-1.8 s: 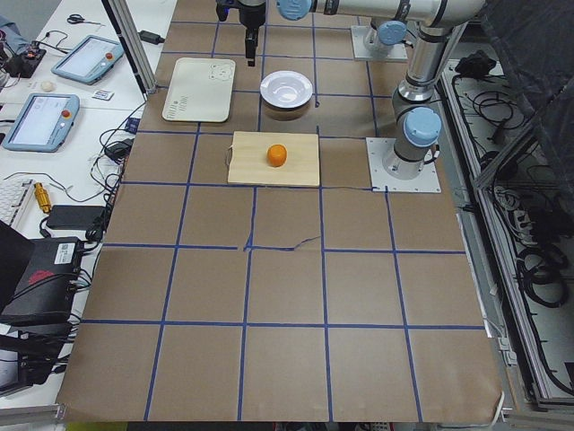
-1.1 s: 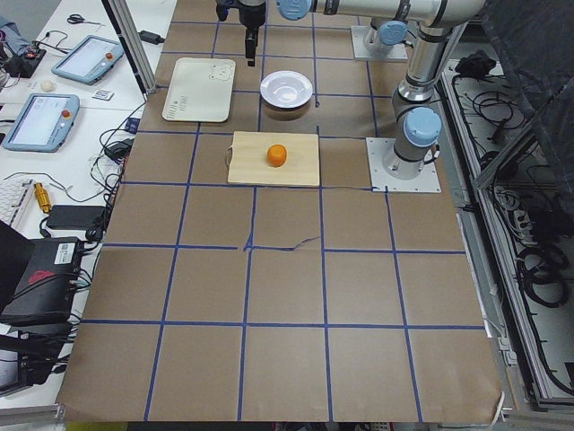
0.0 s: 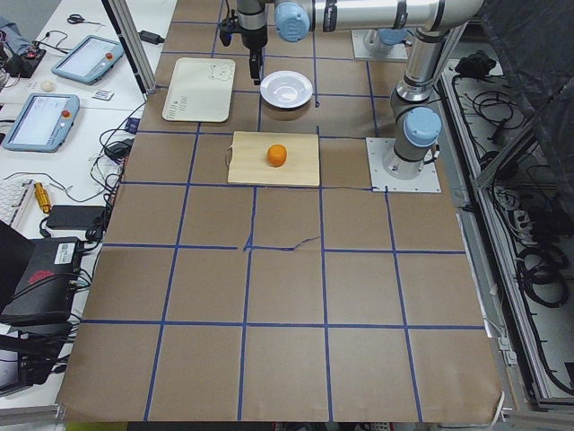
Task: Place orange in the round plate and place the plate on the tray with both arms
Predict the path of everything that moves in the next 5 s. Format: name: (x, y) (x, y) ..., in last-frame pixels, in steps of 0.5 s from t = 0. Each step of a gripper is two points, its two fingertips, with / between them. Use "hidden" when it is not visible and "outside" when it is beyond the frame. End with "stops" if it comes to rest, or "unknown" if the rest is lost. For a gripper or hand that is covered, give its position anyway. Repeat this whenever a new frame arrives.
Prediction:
orange: (277, 155) (277, 155) (277, 155) (267, 147) (255, 136) (256, 116) (271, 85) (280, 82) (287, 85) (292, 87) (292, 87)
right gripper: (257, 84)/(257, 77) (265, 118)/(266, 110) (274, 152)/(275, 143) (267, 153)/(268, 143) (254, 142)/(255, 133) (256, 122)/(257, 112) (272, 91)/(271, 82) (277, 87)/(276, 78) (281, 88)/(280, 79) (280, 85)/(280, 76) (269, 75)/(270, 67)

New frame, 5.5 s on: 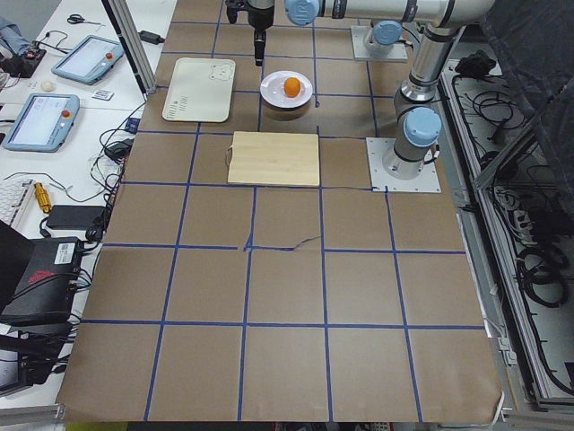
orange: (292, 87) (292, 87) (292, 87) (292, 87) (292, 87) (292, 87) (292, 87) (292, 88) (290, 90) (276, 94) (256, 87)
white round plate: (286, 89) (286, 89) (286, 89) (286, 89) (286, 89) (286, 89) (286, 89) (287, 90) (286, 91) (281, 89) (260, 83)
left gripper: outside outside outside (269, 53)/(271, 51) (275, 65)/(277, 62) (277, 72)/(280, 69) (279, 76)/(281, 73) (281, 79)/(282, 76) (281, 81)/(282, 79) (278, 80)/(279, 78) (259, 74)/(260, 72)

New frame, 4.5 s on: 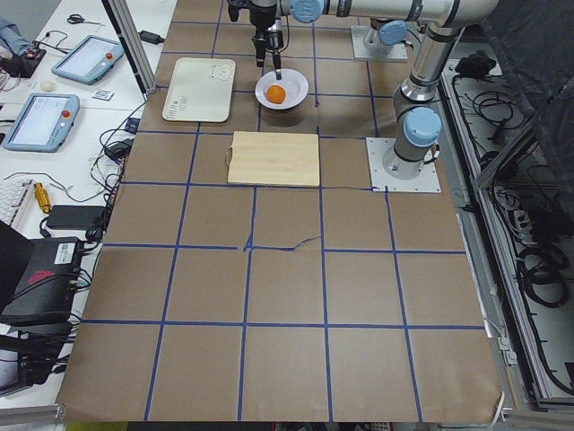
orange: (276, 94) (256, 88) (236, 81) (215, 74) (205, 82) (203, 85) stops
white round plate: (282, 89) (260, 83) (239, 77) (218, 71) (205, 80) (203, 83) stops
left gripper: (278, 80)/(280, 78) (259, 74)/(261, 73) (240, 69)/(241, 67) (220, 63)/(222, 62) (208, 71)/(210, 69) (205, 64)/(209, 63) (205, 53)/(212, 53) (205, 45)/(213, 46) outside outside outside

